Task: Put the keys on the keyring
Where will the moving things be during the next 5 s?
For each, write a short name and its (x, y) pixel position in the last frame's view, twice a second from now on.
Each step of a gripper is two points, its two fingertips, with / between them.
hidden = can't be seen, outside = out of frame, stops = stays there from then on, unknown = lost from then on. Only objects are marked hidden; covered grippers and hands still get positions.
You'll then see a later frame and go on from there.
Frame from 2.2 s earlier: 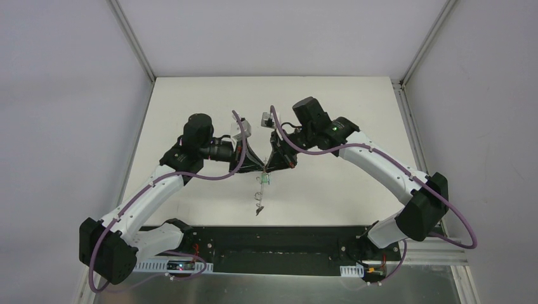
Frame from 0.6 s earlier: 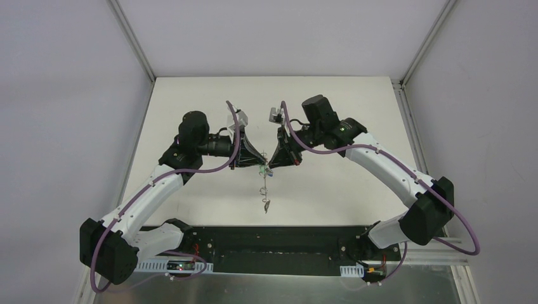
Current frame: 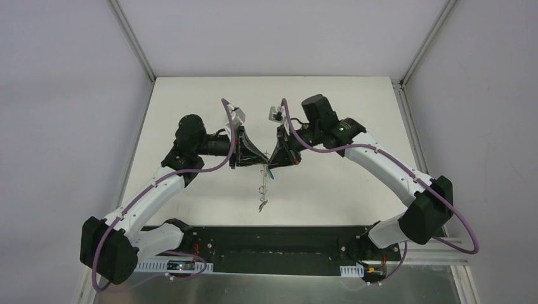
key with black tag: (262, 206) (268, 202) (273, 199) (275, 202) (273, 203) (265, 202) (260, 209) (270, 210) (264, 208) (261, 207) (257, 202)
robot's right gripper: (268, 167)/(268, 166) (273, 162)/(274, 158) (274, 160)/(274, 157) (271, 161)/(271, 158) (270, 160)/(270, 160) (270, 160)/(270, 160) (267, 167)/(267, 167) (266, 168)/(266, 168) (266, 168)/(266, 168) (266, 169)/(266, 169) (271, 162)/(271, 159)

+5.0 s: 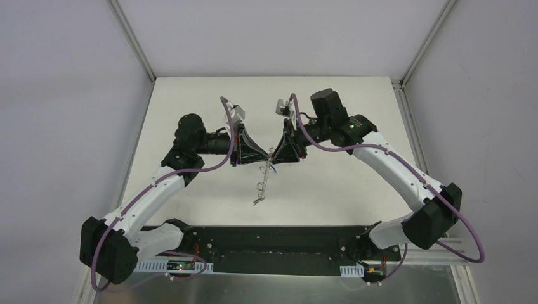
key with black tag: (257, 202) (267, 202) (261, 200) (265, 200) (269, 202) (271, 204) (263, 204) (259, 205) (263, 207) stops

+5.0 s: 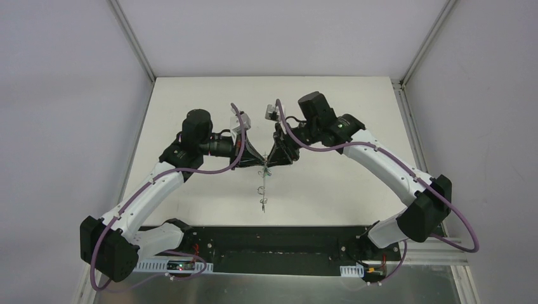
key with blue tag: (268, 172) (272, 170) (273, 171) (271, 171) (271, 167) (275, 164) (276, 164) (274, 166) (273, 168) stops
key with black tag: (263, 207) (270, 204) (267, 200) (257, 198) (262, 200) (274, 200) (276, 201) (271, 202) (267, 202) (263, 203) (259, 204)

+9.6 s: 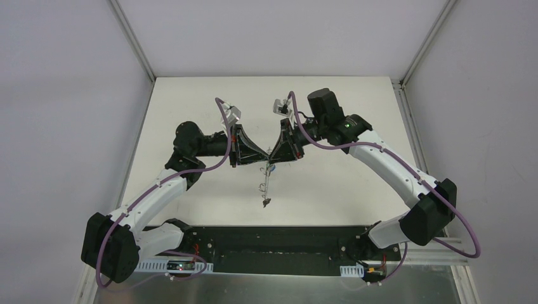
key with black tag: (266, 202) (266, 203) (264, 203) (266, 206) (262, 205) (257, 207) (254, 205) (256, 204) (267, 201) (271, 200) (253, 195)

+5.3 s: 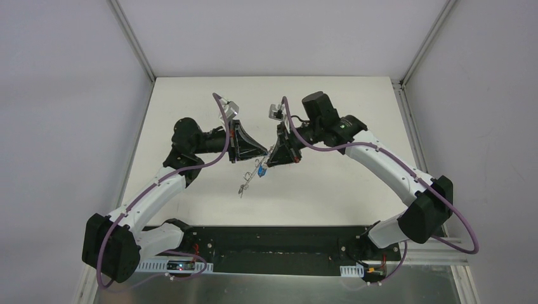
large metal keyring: (256, 168) (261, 169) (263, 169) (265, 171) (266, 172) (267, 172) (270, 174) (270, 176) (270, 178) stops
key with green tag: (261, 165) hidden hidden (267, 164) (265, 164) (262, 164) (255, 165) hidden hidden (254, 172) (253, 174)
key with blue tag: (262, 170) (269, 167) (271, 164) (271, 163) (270, 163) (269, 161) hidden hidden hidden hidden hidden
key with black tag: (241, 191) (250, 189) (254, 192) (261, 200) (265, 203) (271, 199) (278, 197) (281, 199) (282, 201) (279, 203) (276, 204)
robot's left gripper: (267, 150)/(267, 150) (267, 150)/(267, 150) (267, 150)/(267, 150) (267, 151)/(267, 151) (267, 151)/(267, 151) (267, 151)/(267, 151) (267, 152)/(267, 152) (265, 154)/(266, 156) (266, 156)/(266, 160) (265, 162)/(265, 163) (265, 162)/(265, 162)

